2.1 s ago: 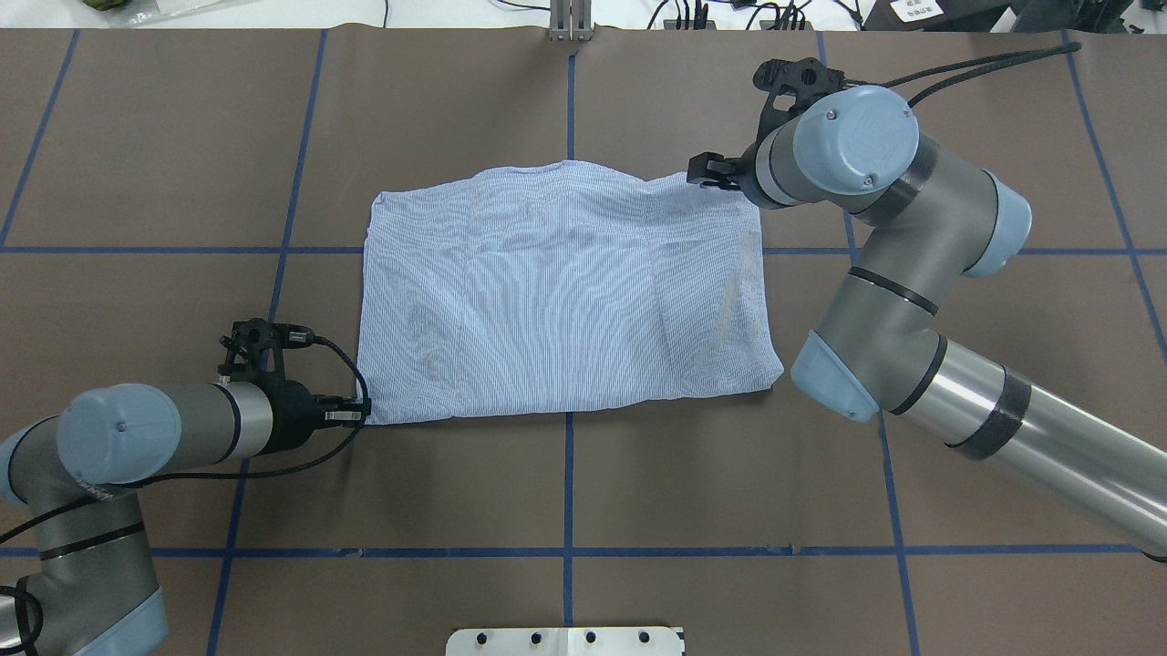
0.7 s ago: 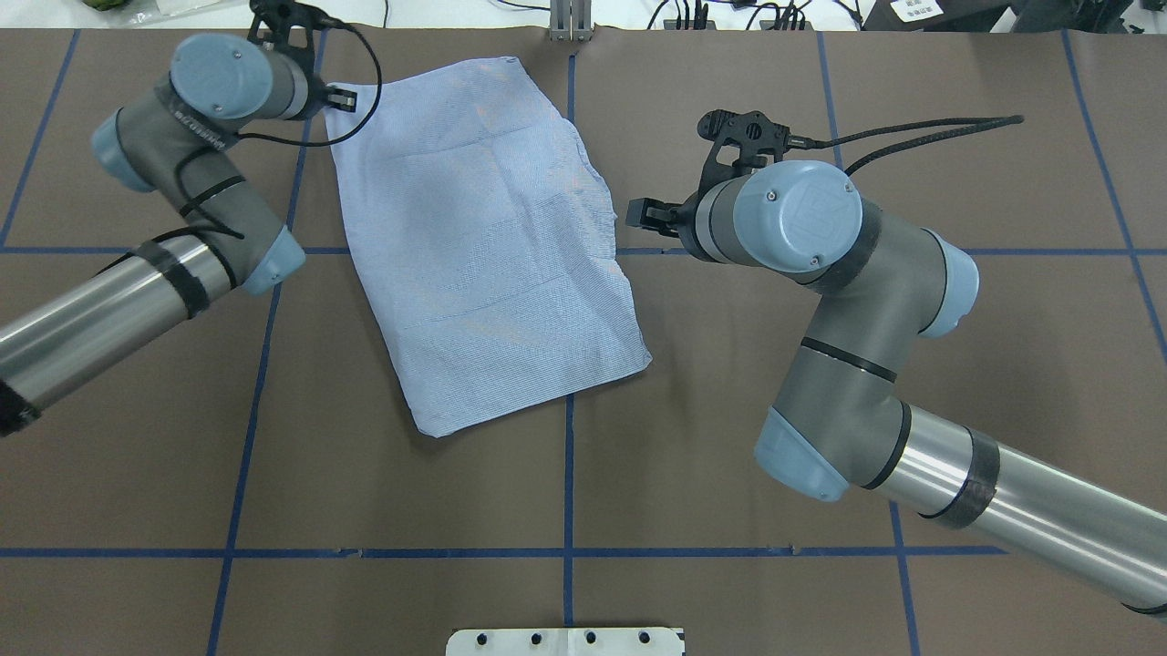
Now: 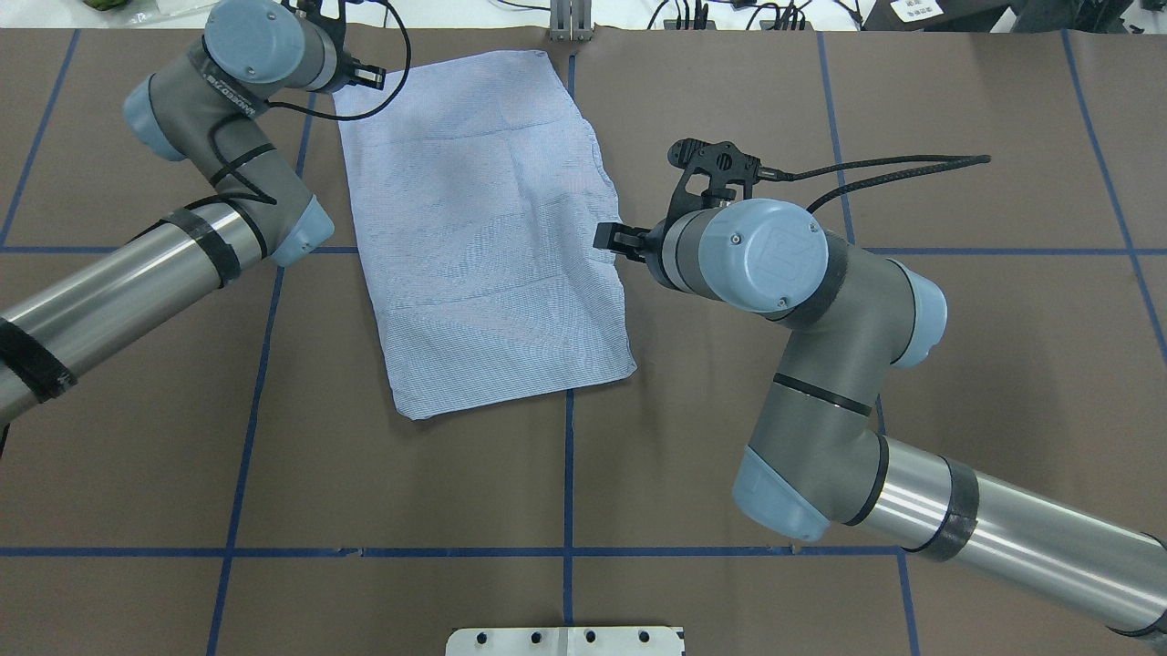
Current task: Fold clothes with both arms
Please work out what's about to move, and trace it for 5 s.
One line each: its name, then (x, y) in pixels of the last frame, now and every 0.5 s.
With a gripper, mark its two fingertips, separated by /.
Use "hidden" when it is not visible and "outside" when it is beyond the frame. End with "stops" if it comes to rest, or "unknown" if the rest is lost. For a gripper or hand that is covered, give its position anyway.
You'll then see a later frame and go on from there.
robot's left gripper: (343, 73)/(368, 80) (302, 91)/(362, 110) (298, 97)/(358, 116) (298, 100)/(358, 119) (299, 101)/(359, 120) (299, 102)/(358, 121) (298, 102)/(357, 121) (295, 106)/(354, 125) (296, 108)/(355, 127) (299, 167)/(358, 177) (321, 308)/(379, 304)
robot's right gripper: (612, 244)/(681, 262) (582, 285)/(647, 319) (563, 336)/(616, 376) (563, 342)/(607, 376) (570, 344)/(609, 374) (574, 346)/(610, 372) (572, 345)/(607, 371) (573, 349)/(589, 361) (579, 354)/(581, 356) stops

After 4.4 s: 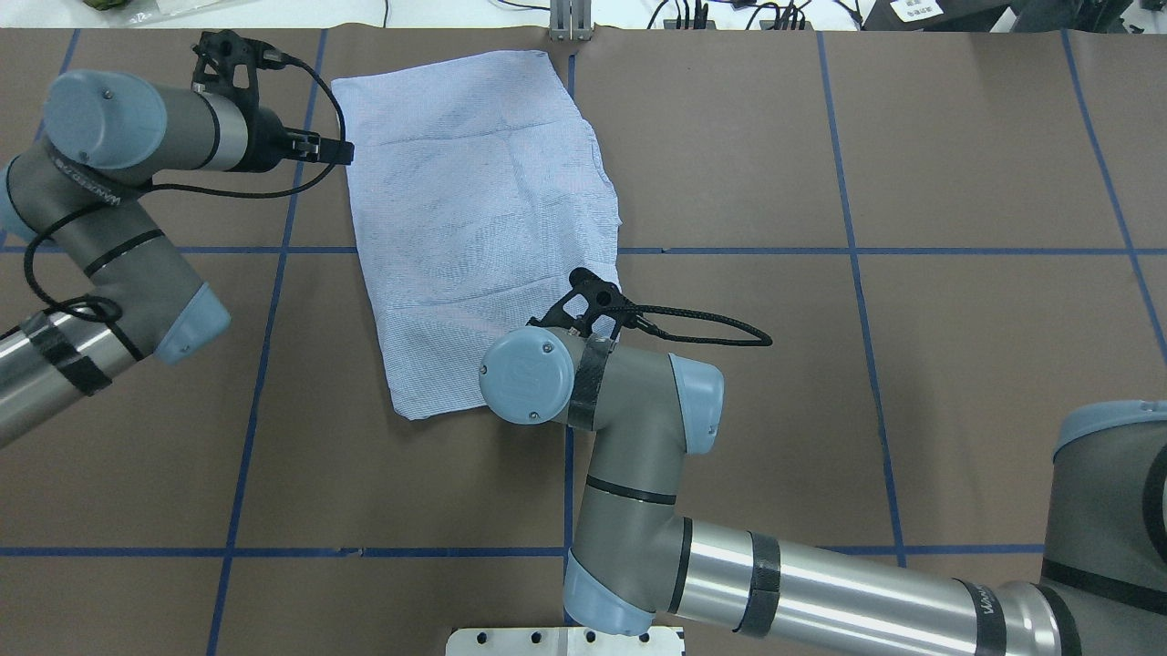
light blue striped shirt: (481, 237) (481, 237) (481, 237) (481, 237) (481, 237) (492, 253) (525, 302) (570, 397) (567, 393) (559, 346) (550, 329)
robot's left gripper: (294, 144)/(353, 157) (316, 286)/(374, 285) (349, 363)/(406, 351) (379, 385)/(437, 373) (408, 382)/(417, 380) (422, 379)/(422, 379) (453, 405)/(453, 405) (458, 469)/(458, 469) (458, 458)/(459, 458) (452, 317)/(453, 317) (455, 237)/(456, 237)
robot's right gripper: (577, 354)/(579, 355) (577, 353)/(579, 354) (577, 353)/(578, 354) (577, 353)/(578, 354) (577, 351)/(578, 352) (585, 351)/(587, 353) (635, 426)/(637, 427) (675, 519)/(678, 520) (659, 438)/(661, 439) (639, 322)/(641, 324) (621, 276)/(623, 277)

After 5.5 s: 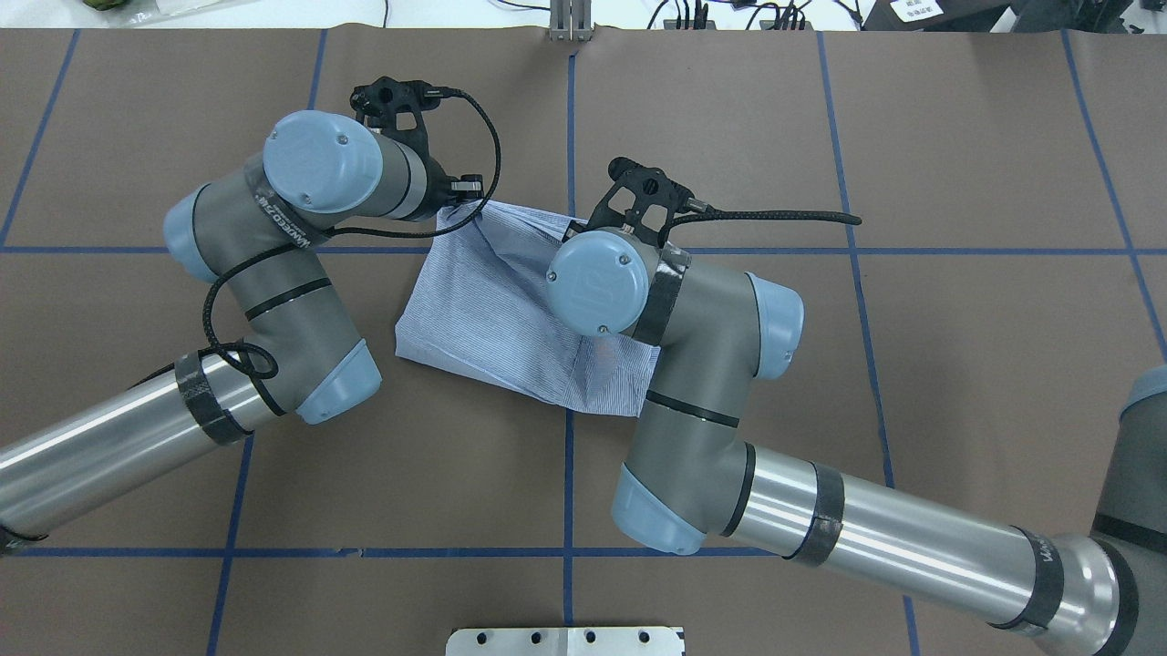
robot's left gripper: (456, 200)/(457, 200) (419, 171)/(464, 174) (371, 160)/(435, 172) (318, 134)/(379, 156) (275, 121)/(336, 146) (278, 127)/(340, 148) (344, 164)/(407, 168) (421, 184)/(481, 168) (466, 189)/(515, 168) (481, 213)/(526, 193) (503, 204)/(507, 202)
robot's right gripper: (620, 250)/(623, 251) (594, 213)/(631, 228) (553, 229)/(619, 255) (513, 227)/(575, 249) (506, 188)/(566, 202) (502, 131)/(565, 147) (551, 110)/(618, 120) (624, 115)/(691, 119) (638, 120)/(705, 123) stops

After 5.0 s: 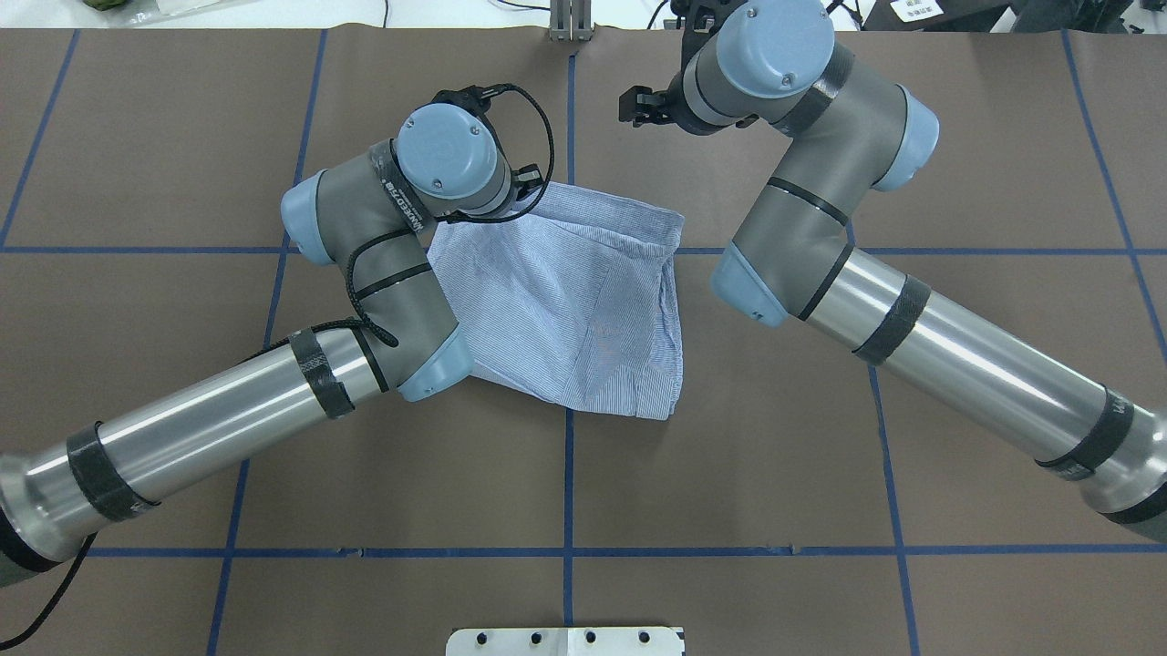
light blue striped shirt: (551, 293) (547, 283) (545, 278) stops
robot's left gripper: (501, 205)/(509, 202) (493, 190)/(494, 189) (495, 174)/(497, 173) (463, 159)/(505, 154) (366, 149)/(431, 159) (341, 139)/(406, 154) (340, 139)/(404, 154) (340, 140)/(404, 155) (338, 141)/(403, 156) (256, 183)/(321, 204) (22, 177)/(90, 220)
robot's right gripper: (638, 120)/(705, 124) (635, 123)/(702, 127) (627, 128)/(695, 131) (606, 142)/(674, 151) (575, 243)/(646, 264) (569, 327)/(637, 349) (579, 326)/(645, 345) (582, 321)/(644, 338) (586, 292)/(655, 308) (689, 219)/(768, 226) (906, 173)/(987, 164)

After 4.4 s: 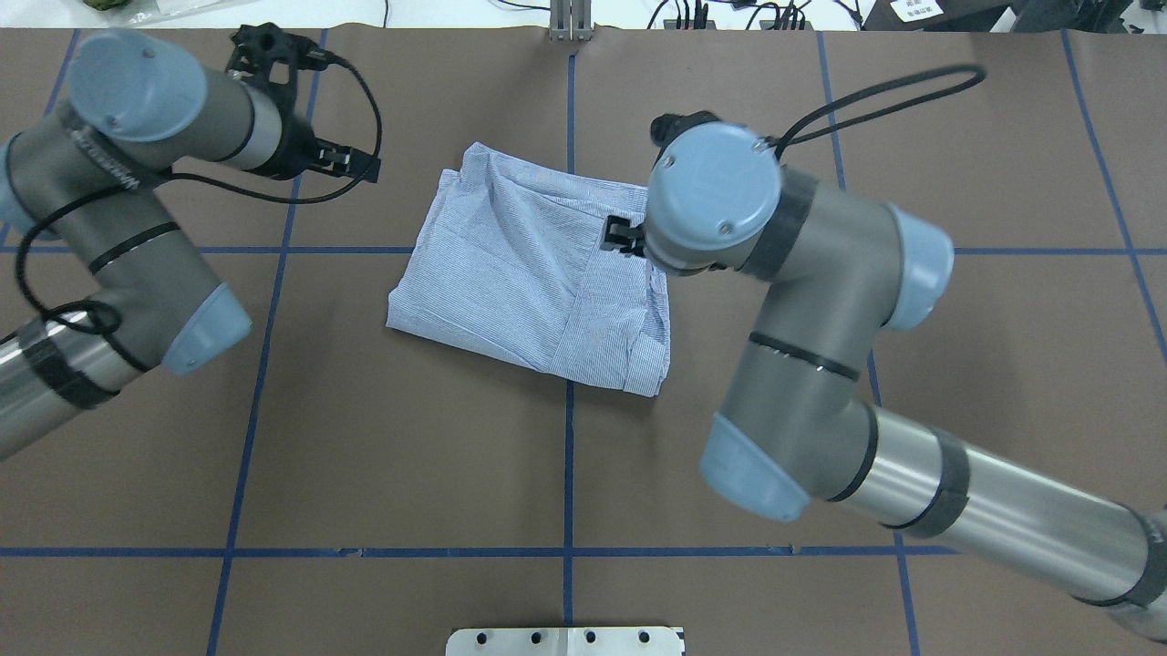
robot's left gripper: (283, 172)/(348, 190) (83, 185)/(152, 223) outside outside outside outside outside stops
robot's right gripper: (660, 233)/(738, 243) (850, 178)/(932, 172) (1146, 197)/outside outside outside outside outside stops

